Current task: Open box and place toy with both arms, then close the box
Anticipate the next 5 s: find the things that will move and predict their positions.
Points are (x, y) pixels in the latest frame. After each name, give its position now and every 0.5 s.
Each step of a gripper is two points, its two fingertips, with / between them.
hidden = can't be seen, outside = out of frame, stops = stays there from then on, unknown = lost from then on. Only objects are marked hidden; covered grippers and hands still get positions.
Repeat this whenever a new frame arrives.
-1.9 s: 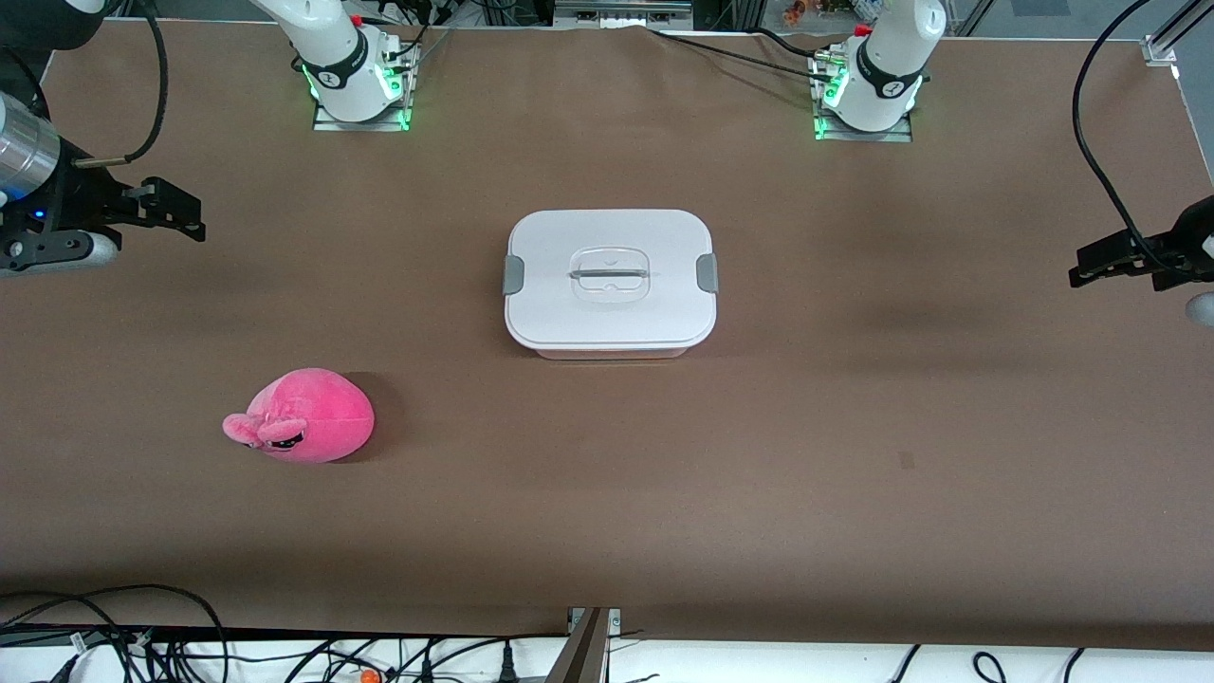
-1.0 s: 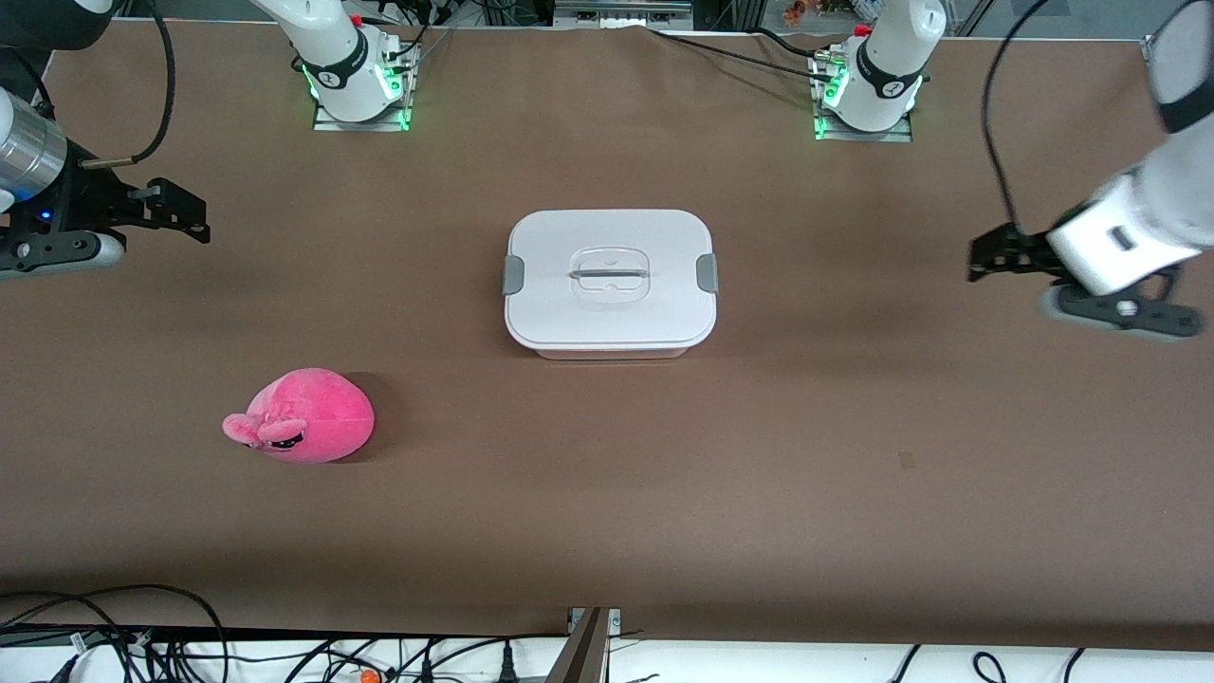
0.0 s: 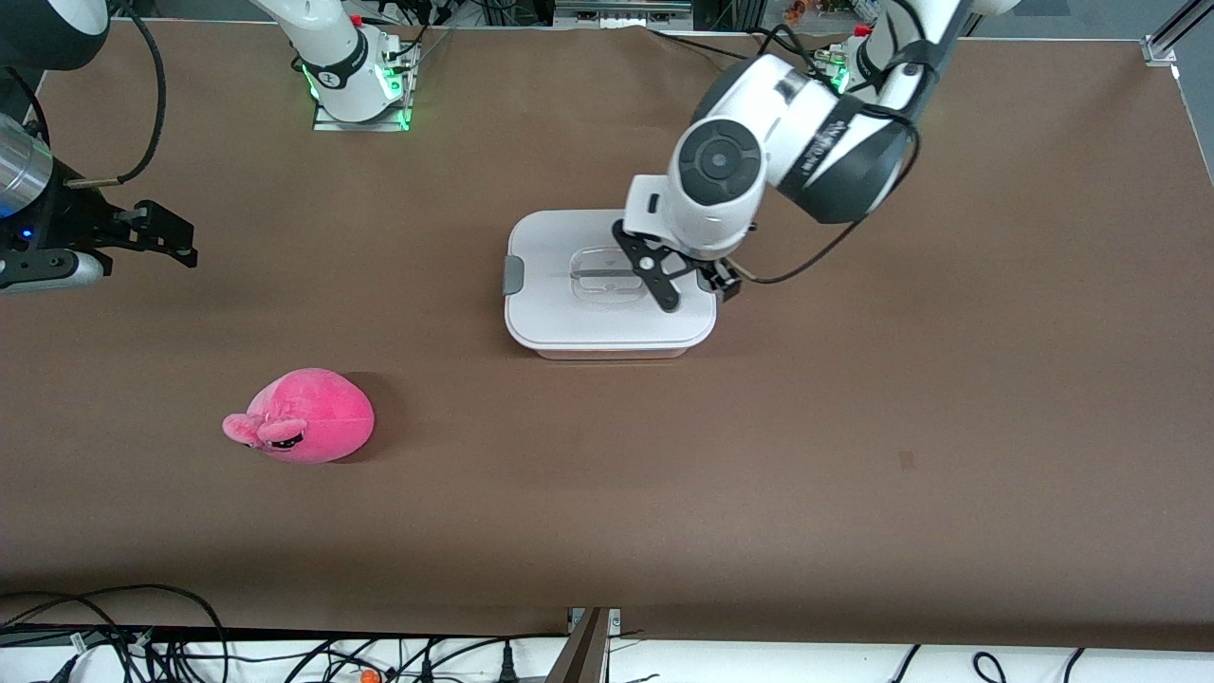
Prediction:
white box lid: (611, 279) (611, 279) (611, 279) (617, 277) (631, 273) (645, 270) (801, 300) (965, 325) (1075, 336) stops
robot's left gripper: (678, 233)/(712, 283) (628, 244)/(643, 298) (615, 250)/(625, 302) (609, 252)/(613, 285) (610, 267)/(611, 271) (636, 253)/(637, 257) (791, 281)/(793, 286) (1019, 320)/(1021, 326) (1106, 326)/(1107, 331) stops
robot's right gripper: (112, 267)/(190, 261) (109, 271)/(186, 265) (109, 271)/(186, 265) (110, 270)/(187, 265) (110, 270)/(187, 265) (112, 271)/(188, 265) (160, 300)/(230, 292) (211, 361)/(273, 352) (222, 384)/(280, 377) (240, 398)/(295, 393) (264, 399)/(280, 398)

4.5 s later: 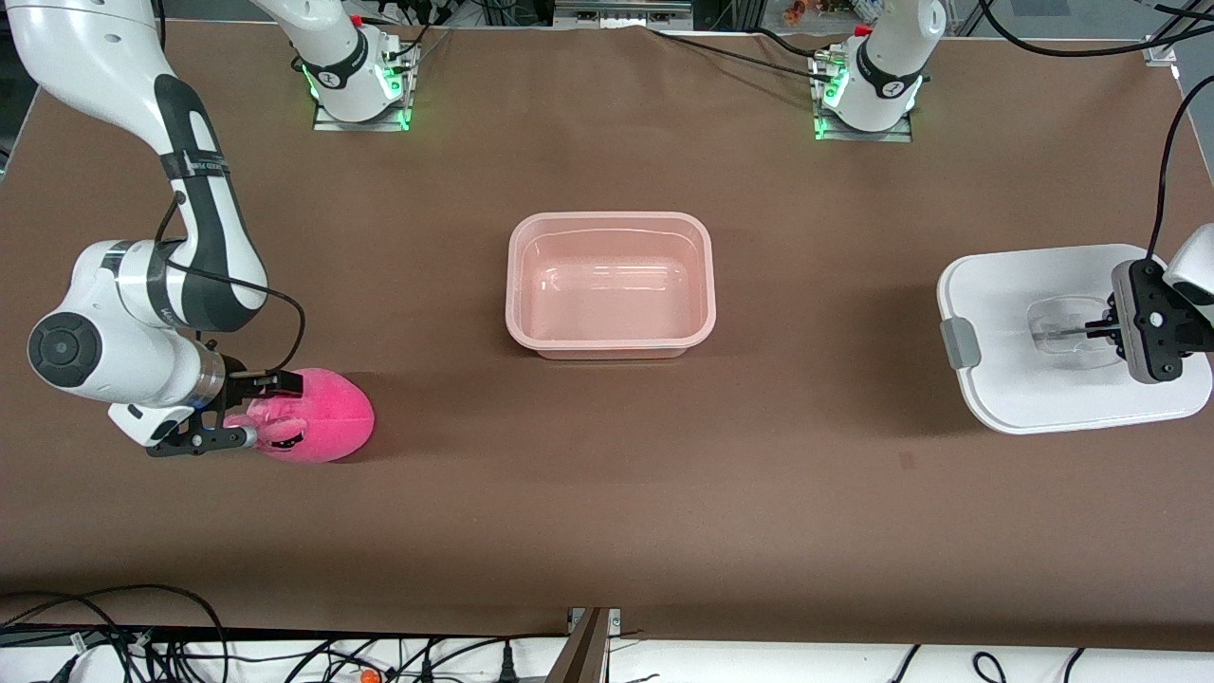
pink plush toy: (303, 415) (303, 415) (301, 412) (328, 387) (427, 326) (473, 298) (513, 282) (540, 284) (558, 269) (571, 289) (591, 292)
robot's right gripper: (239, 397)/(294, 392) (263, 399)/(281, 398) (271, 400)/(276, 400) (266, 383)/(271, 382) (385, 314)/(391, 310) (446, 277)/(450, 273) (507, 254)/(510, 249) (535, 259)/(537, 254) (555, 248)/(557, 244) (571, 271)/(572, 266) (599, 293)/(601, 285)

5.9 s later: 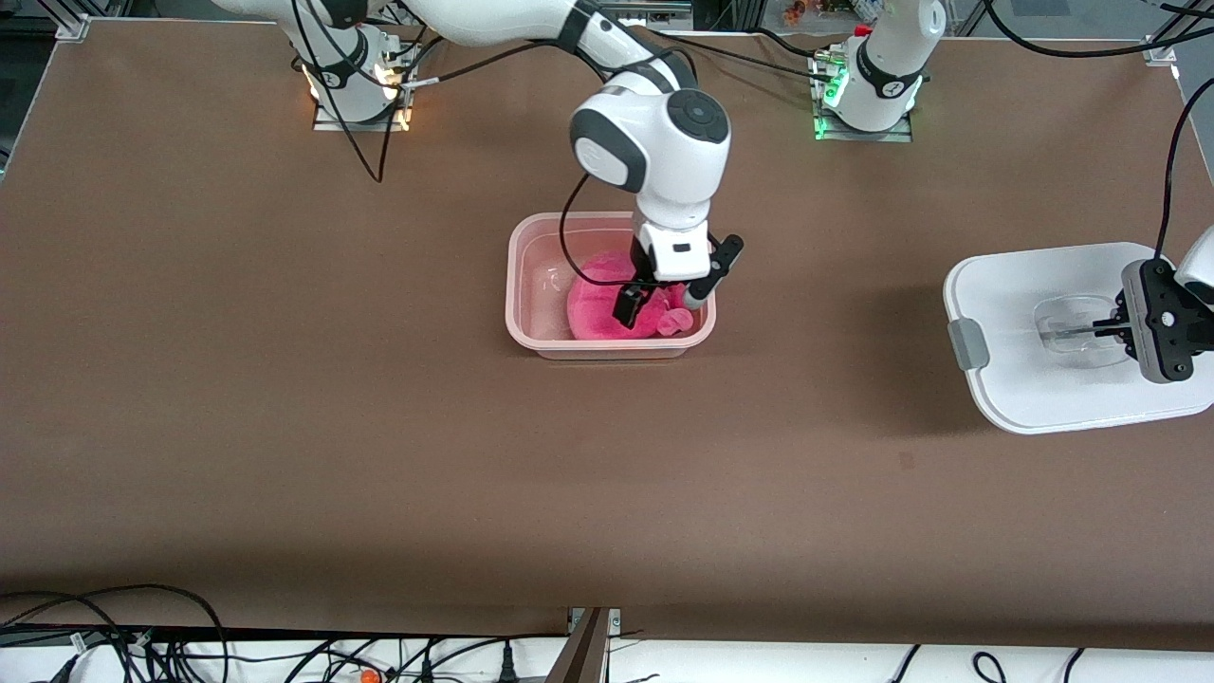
white box lid: (1081, 338) (977, 335) (841, 324) (668, 301) (618, 285) stops
robot's left gripper: (1105, 328)/(1106, 333) (1049, 332)/(1049, 337) (849, 312)/(849, 317) (676, 289)/(676, 293) (622, 272)/(622, 276) (613, 272)/(613, 276) (611, 271)/(611, 275) (612, 268)/(612, 280) (634, 276)/(644, 327) (739, 335)/(772, 391) (925, 381)/(984, 431)
robot's right gripper: (626, 325)/(657, 288) (518, 309)/(575, 273) (351, 299)/(424, 276) (262, 284)/(335, 271) (206, 286)/(277, 275) (175, 275)/(244, 267) (161, 226)/(231, 222) (150, 223)/(221, 220) stops

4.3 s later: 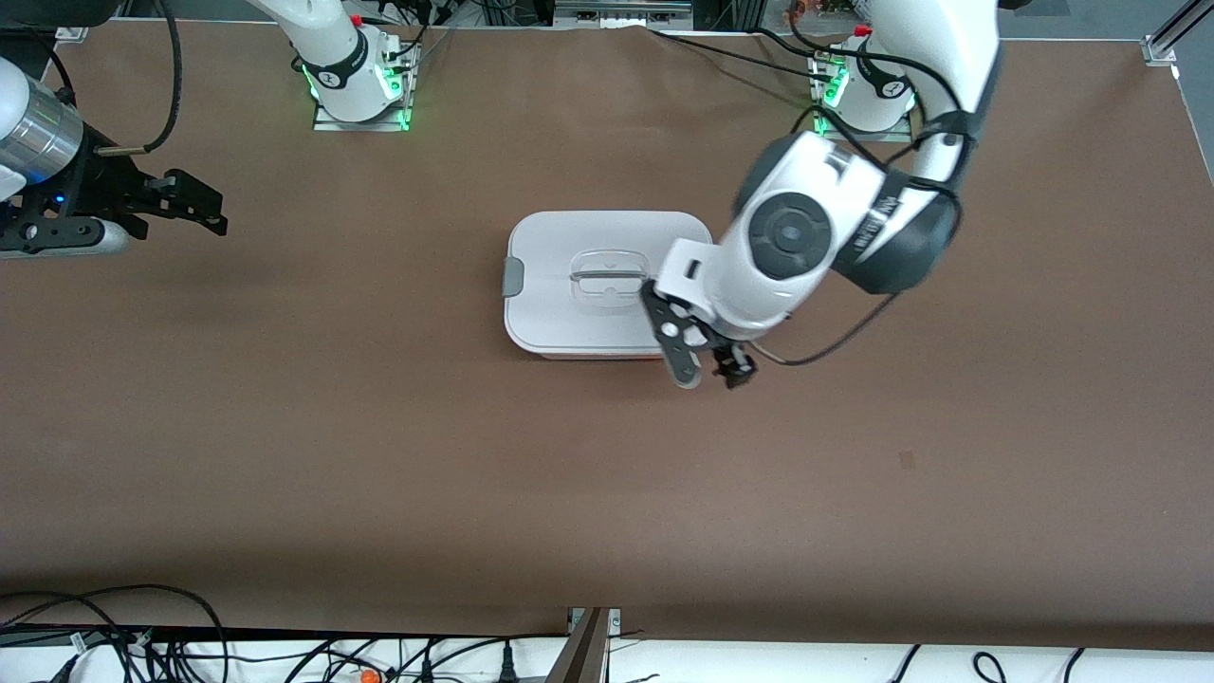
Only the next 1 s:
robot's left gripper: (696, 313)/(722, 370) (850, 370)/(899, 423) (1037, 383)/(1114, 425)

